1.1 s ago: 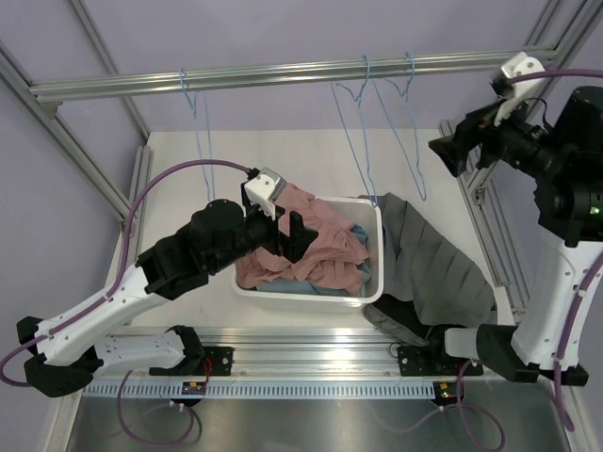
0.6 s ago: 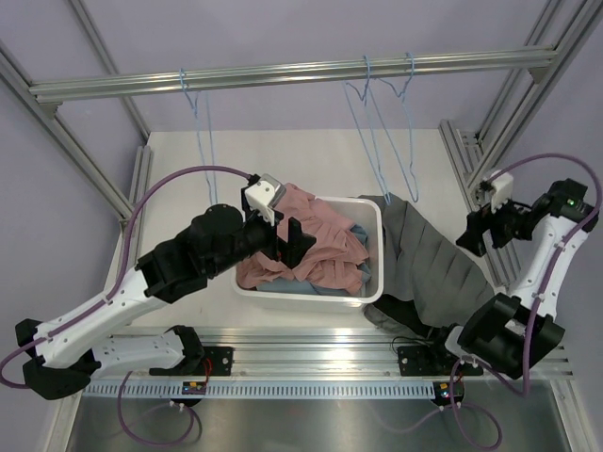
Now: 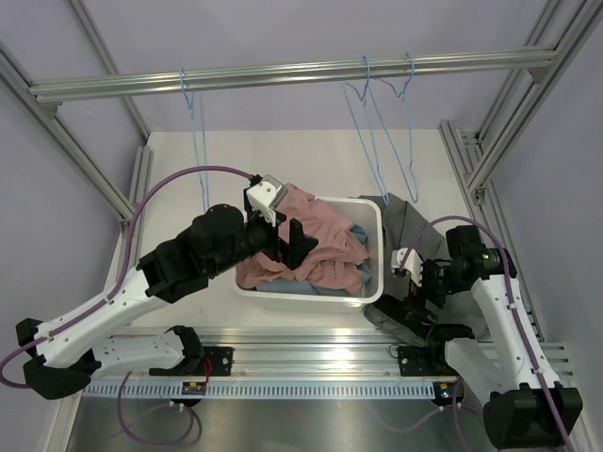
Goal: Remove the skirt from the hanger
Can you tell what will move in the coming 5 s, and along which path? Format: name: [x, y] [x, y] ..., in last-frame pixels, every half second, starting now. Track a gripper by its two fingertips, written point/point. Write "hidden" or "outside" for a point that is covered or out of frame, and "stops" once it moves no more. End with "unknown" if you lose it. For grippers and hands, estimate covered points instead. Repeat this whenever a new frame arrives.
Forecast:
grey pleated skirt: [427, 272] [427, 272] [427, 271] [427, 268] [418, 263] [405, 238] [339, 214] [301, 222] [302, 245] [305, 248] [309, 250]
robot's left gripper: [287, 218]/[317, 240] [288, 218]/[318, 239] [305, 218]/[332, 244] [365, 203]/[384, 240] [429, 208]/[436, 254] [414, 202]/[414, 203] [308, 104]/[309, 105] [316, 200]/[317, 201] [313, 256]/[317, 258] [305, 232]/[329, 250] [289, 201]/[314, 225]
robot's right gripper: [406, 317]/[409, 285] [400, 297]/[404, 281] [413, 268]/[413, 268] [430, 219]/[430, 219] [411, 182]/[411, 182] [409, 157]/[414, 146] [420, 169]/[458, 127] [420, 187]/[457, 155] [404, 213]/[433, 186] [407, 216]/[436, 193] [434, 181]/[473, 177]

